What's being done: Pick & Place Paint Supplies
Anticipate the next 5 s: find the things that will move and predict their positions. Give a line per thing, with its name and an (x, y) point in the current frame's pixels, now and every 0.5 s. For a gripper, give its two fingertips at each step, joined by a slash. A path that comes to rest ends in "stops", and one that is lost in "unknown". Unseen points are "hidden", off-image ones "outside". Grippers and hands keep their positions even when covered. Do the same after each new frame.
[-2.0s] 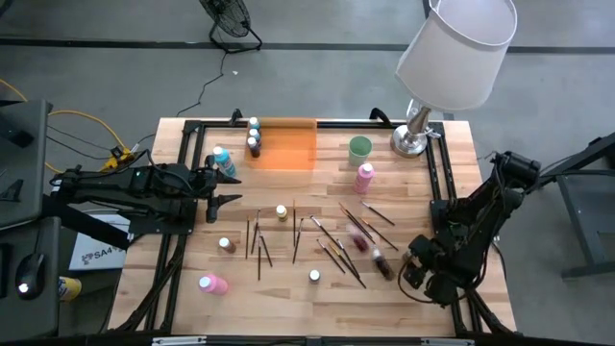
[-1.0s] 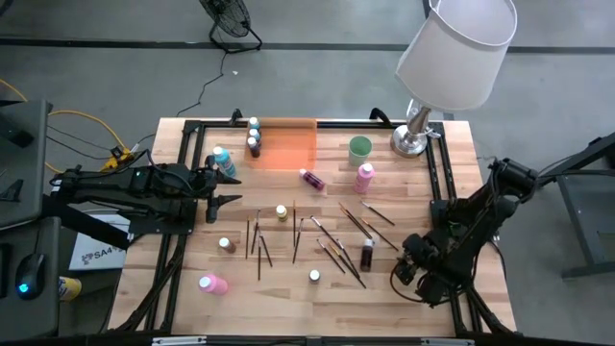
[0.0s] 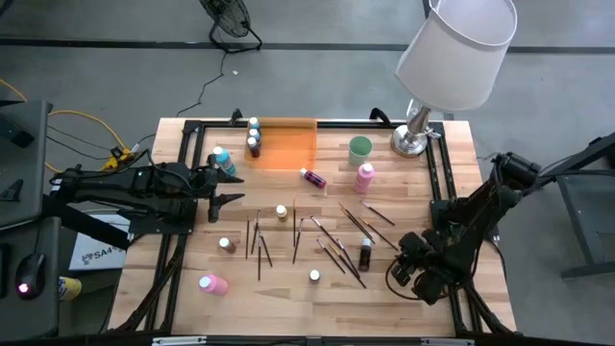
dark gray paint bottle: hidden hidden (347, 212) (334, 206) (330, 206) (326, 205) (326, 204) (325, 201) (320, 190) stops
robot's left gripper: (244, 180)/(245, 193) (273, 197)/(271, 210) (297, 205)/(294, 218) (310, 205)/(307, 218) (322, 198)/(319, 218) (328, 199)/(326, 216) (325, 205)/(325, 212) (322, 199)/(322, 207) (318, 187)/(318, 195) (321, 192)/(320, 200) (321, 192)/(320, 200)
robot's right gripper: (396, 254)/(401, 249) (369, 226)/(372, 219) (337, 213)/(337, 206) (320, 212)/(320, 204) (315, 210)/(314, 202) (315, 210)/(314, 201) (314, 207)/(314, 198) (331, 204)/(332, 186) (339, 205)/(342, 189) (324, 199)/(327, 183) (315, 200)/(317, 183)

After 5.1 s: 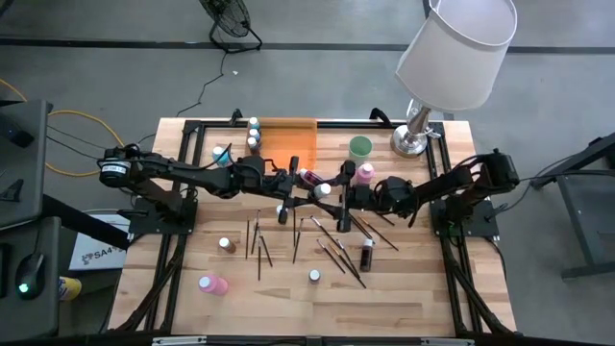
dark gray paint bottle: (319, 193) (319, 193) (319, 192) (314, 194) (314, 195) (313, 195) (313, 195) (313, 194) (307, 185) (279, 161) (259, 151)
robot's left gripper: (321, 192)/(320, 200) (321, 192)/(320, 201) (303, 181)/(301, 196) (311, 179)/(309, 196) (316, 180)/(314, 197) (319, 182)/(317, 199) (319, 185)/(317, 196) (319, 187)/(318, 196) (312, 174)/(312, 182) (281, 150)/(285, 156) (257, 141)/(263, 145)

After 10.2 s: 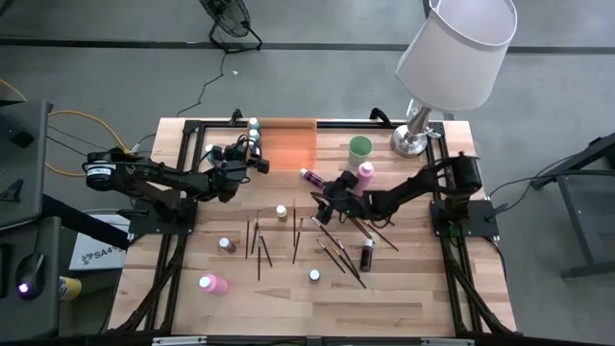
magenta paint bottle: (313, 179) (313, 179) (312, 181) (311, 183) (312, 181) (312, 180) (308, 181) (307, 181) (302, 185) (296, 191) (292, 198)
robot's left gripper: (245, 138)/(256, 141) (245, 138)/(256, 141) (246, 138)/(257, 142) (246, 139)/(257, 142) (247, 139)/(258, 143) (247, 139)/(258, 143) (247, 139)/(258, 143) (248, 139)/(258, 143) (257, 141)/(267, 147) (277, 164)/(280, 176) (278, 185)/(277, 197)
robot's right gripper: (312, 196)/(321, 184) (314, 190)/(323, 179) (313, 192)/(322, 180) (313, 193)/(320, 181) (309, 190)/(318, 179) (311, 188)/(320, 177) (307, 191)/(316, 180) (310, 190)/(314, 184) (305, 191)/(309, 186) (297, 197)/(300, 190) (295, 204)/(297, 196)

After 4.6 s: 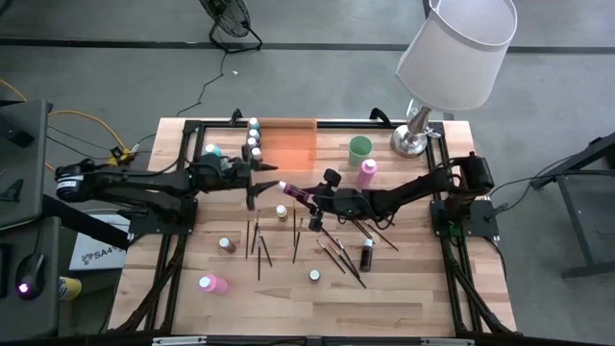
magenta paint bottle: (295, 192) (291, 199) (289, 200) (289, 200) (289, 200) (289, 196) (280, 161) (272, 141) (268, 135) (263, 133) (263, 133)
robot's left gripper: (278, 168)/(280, 181) (278, 186)/(276, 199) (278, 190)/(275, 202) (281, 191)/(279, 203) (280, 194)/(279, 201) (281, 188)/(280, 196) (273, 153)/(275, 161) (269, 131)/(269, 137) (266, 126)/(268, 132) (261, 122)/(264, 127) (260, 122)/(264, 128)

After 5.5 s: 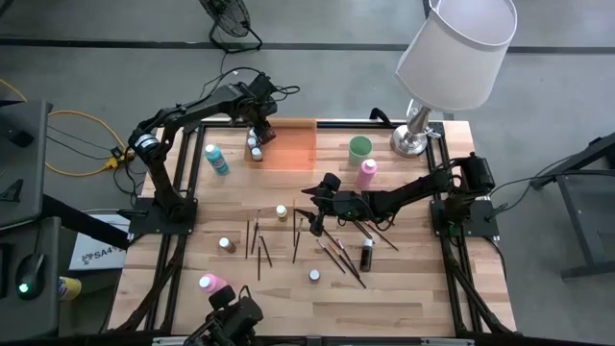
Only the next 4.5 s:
robot's left gripper: (260, 122)/(264, 128) (262, 119)/(265, 126) (275, 114)/(278, 121) (276, 144)/(278, 153) (263, 169)/(263, 179) (251, 175)/(252, 184) stops
robot's right gripper: (296, 209)/(302, 192) (296, 209)/(302, 192) (325, 205)/(333, 191) (358, 250)/(369, 246) (367, 254)/(380, 254) (371, 253)/(383, 251) (363, 257)/(375, 255) (363, 260)/(375, 259) (361, 263)/(373, 262) (363, 261)/(370, 261)

